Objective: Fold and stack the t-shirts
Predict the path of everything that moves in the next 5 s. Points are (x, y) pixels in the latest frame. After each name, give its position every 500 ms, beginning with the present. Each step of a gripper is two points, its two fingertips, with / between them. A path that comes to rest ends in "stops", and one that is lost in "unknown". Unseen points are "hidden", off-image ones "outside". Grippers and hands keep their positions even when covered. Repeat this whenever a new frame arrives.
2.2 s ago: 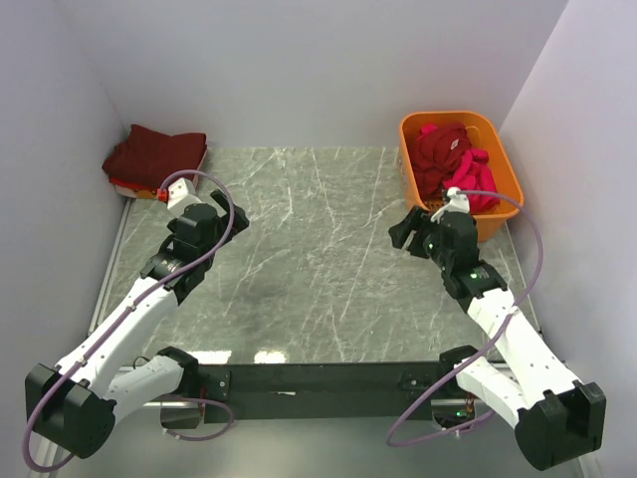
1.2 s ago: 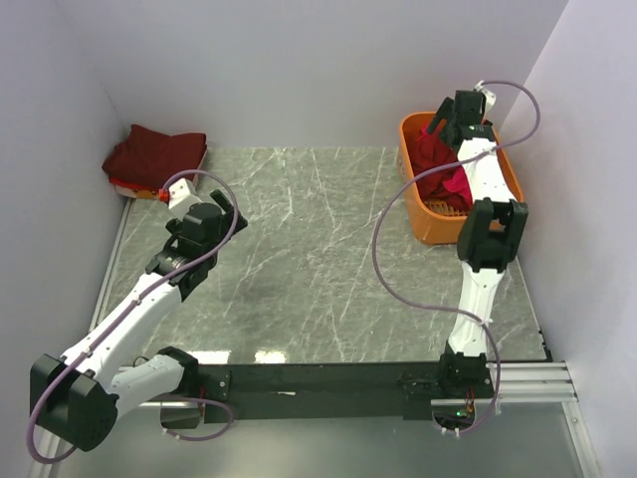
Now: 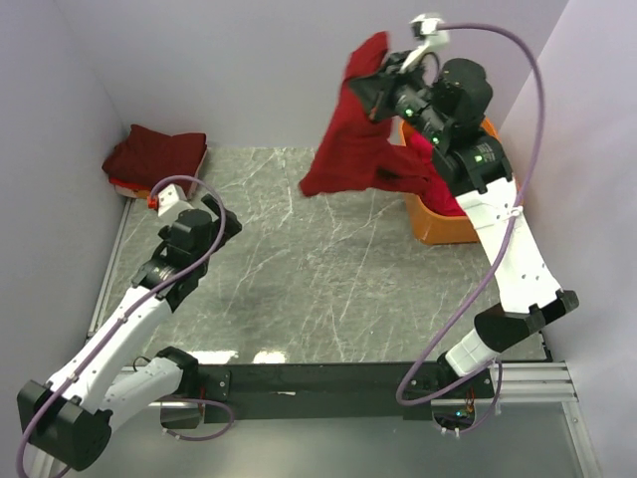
dark red t-shirt: (370, 144) (314, 157) (268, 162) (285, 209) (312, 242) (312, 241) (313, 239) (307, 242) (302, 243) (297, 244) (296, 244)
robot's left gripper: (205, 235)/(233, 215) (190, 251)/(215, 225) (184, 260)/(207, 232) (184, 263)/(207, 235) (198, 269)/(222, 244) (216, 277)/(238, 257) (231, 262)/(231, 262) (219, 237)/(219, 237) (166, 207)/(166, 207) (179, 231)/(194, 209) (169, 253)/(186, 225)
robot's right gripper: (352, 79)/(352, 79) (294, 98)/(294, 98) (253, 103)/(253, 103) (312, 144)/(323, 143) (351, 208)/(378, 210) (357, 248)/(383, 250) (360, 256)/(367, 258) (381, 220)/(381, 220) (439, 174)/(439, 174) (374, 177)/(381, 178) (363, 195)/(390, 199)

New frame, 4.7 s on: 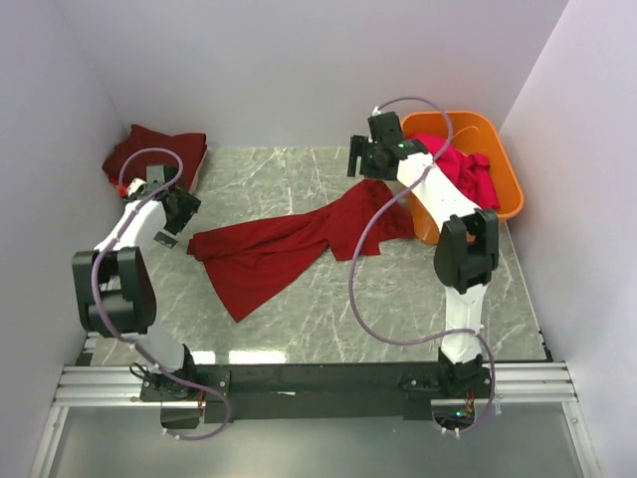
dark red t-shirt: (296, 244) (296, 244) (296, 244) (296, 244) (294, 243) (293, 241) (301, 214) (304, 204) (299, 203) (295, 202) (295, 243)
robot's left gripper: (176, 239)/(194, 212) (174, 272)/(187, 250) (197, 256)/(200, 251) (198, 248)/(198, 248) (195, 232)/(195, 232) (194, 224)/(194, 224) (149, 160)/(149, 160) (120, 101)/(120, 101) (130, 45)/(130, 45) (154, 173)/(154, 173) (169, 291)/(183, 260)
robot's right gripper: (351, 173)/(376, 176) (364, 202)/(392, 206) (368, 238)/(395, 242) (363, 250)/(386, 252) (364, 246)/(377, 247) (374, 231)/(374, 231) (425, 154)/(425, 154) (452, 105)/(452, 105) (420, 37)/(420, 37) (415, 179)/(415, 179) (400, 274)/(400, 274)

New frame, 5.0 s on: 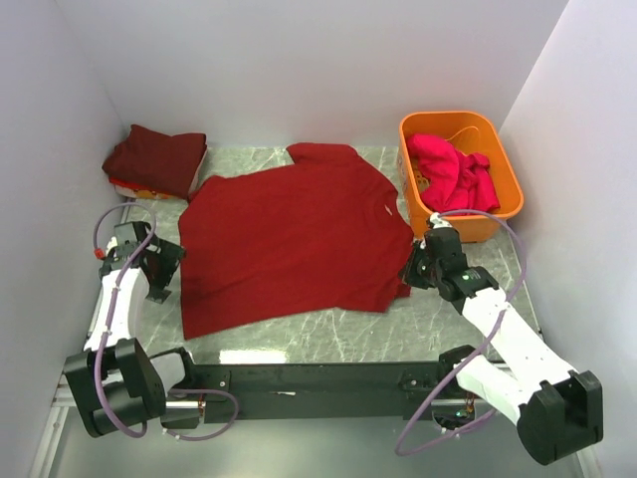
dark red t-shirt: (295, 243) (296, 247) (298, 249) (299, 250) (299, 250) (302, 252) (305, 255) stops
robot's left gripper: (169, 290)/(183, 259) (170, 303)/(184, 271) (166, 291)/(181, 259) (172, 275)/(186, 244) (190, 247)/(209, 222) (195, 235)/(216, 213) (204, 228)/(227, 209) (204, 204)/(229, 186) (206, 202)/(230, 187) (209, 185)/(233, 171) (211, 183)/(234, 168)
robot's right gripper: (400, 274)/(400, 274) (408, 288)/(408, 288) (416, 320)/(416, 320) (389, 268)/(415, 280) (339, 210)/(364, 212) (352, 225)/(376, 228) (368, 239)/(392, 245) (372, 244)/(397, 249) (373, 247)/(399, 252) (375, 250)/(401, 255) (371, 230)/(398, 235)

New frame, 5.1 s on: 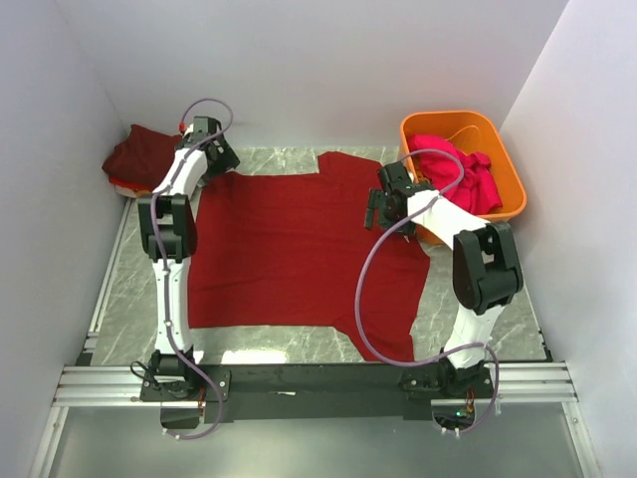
dark red t-shirt: (308, 253) (308, 253) (308, 253) (308, 253) (308, 253) (308, 253) (308, 253) (308, 254) (308, 253) (308, 238) (308, 234)
robot's left gripper: (210, 183)/(234, 168) (189, 246)/(212, 219) (192, 337)/(206, 306) (200, 319)/(201, 316) (194, 318)/(194, 318) (195, 318)/(195, 318) (195, 318)/(195, 318) (191, 311)/(191, 311) (192, 310)/(192, 310) (200, 278)/(200, 278) (204, 257)/(204, 257)
robot's right gripper: (371, 229)/(398, 233) (367, 237)/(394, 242) (364, 241)/(390, 247) (365, 243)/(392, 249) (359, 306)/(387, 304) (364, 366)/(387, 359) (376, 362)/(376, 362) (378, 367)/(378, 367) (381, 337)/(381, 337) (386, 286)/(386, 286) (381, 263)/(381, 263)

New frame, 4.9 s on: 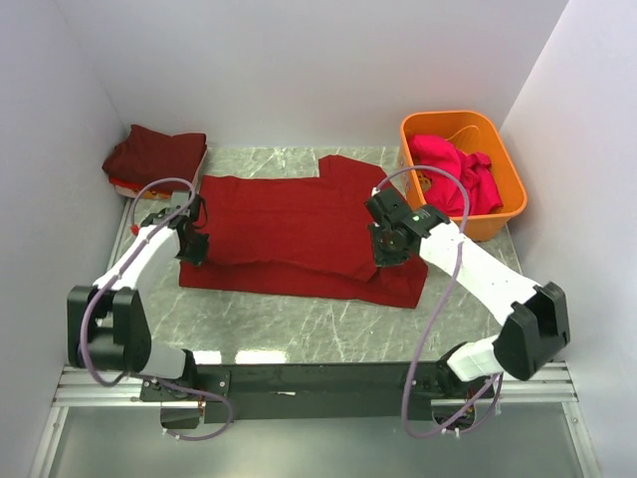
dark red t-shirt: (308, 234) (308, 232) (308, 231) (308, 231) (308, 231) (308, 231) (308, 231) (308, 231) (307, 233) (305, 246) (302, 271)
robot's left gripper: (203, 257)/(203, 257) (204, 257)/(204, 255) (193, 251)/(206, 221) (200, 267)/(216, 240) (200, 272)/(218, 245) (199, 267)/(217, 240) (202, 268)/(220, 242) (202, 267)/(221, 241) (204, 258)/(223, 232) (202, 275)/(221, 249) (187, 309)/(207, 281)
robot's right gripper: (381, 264)/(381, 264) (376, 242)/(376, 242) (359, 227)/(381, 225) (341, 259)/(365, 260) (319, 217)/(342, 220) (340, 242)/(365, 246) (348, 237)/(373, 242) (351, 213)/(377, 215) (355, 256)/(381, 255) (359, 283)/(385, 283) (359, 312)/(387, 313)

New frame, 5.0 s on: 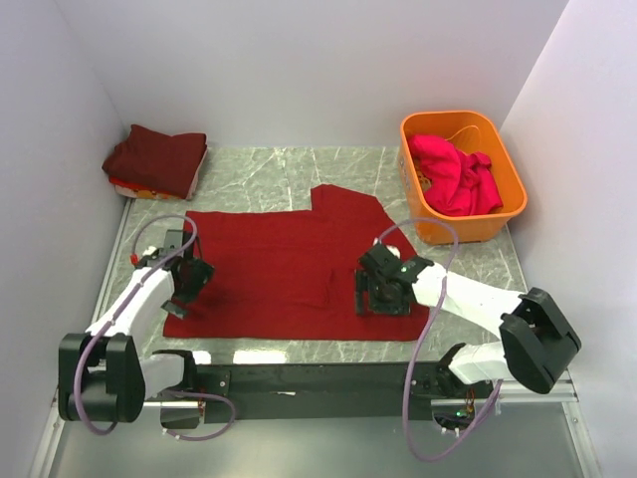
robot's left gripper: (187, 309)/(207, 281) (187, 226)/(206, 199) (184, 218)/(199, 197) (185, 221)/(193, 211) (188, 222)/(188, 222) (190, 225)/(190, 225) (191, 225)/(191, 225) (191, 225)/(191, 225) (190, 222)/(190, 222) (187, 232)/(187, 232) (179, 230)/(179, 230)
robot's right gripper: (359, 312)/(387, 312) (359, 195)/(387, 203) (347, 186)/(375, 192) (346, 188)/(373, 194) (345, 185)/(373, 190) (326, 179)/(350, 180) (326, 187)/(349, 187) (339, 191)/(339, 191) (339, 192)/(339, 192) (343, 206)/(343, 206) (341, 220)/(341, 220)

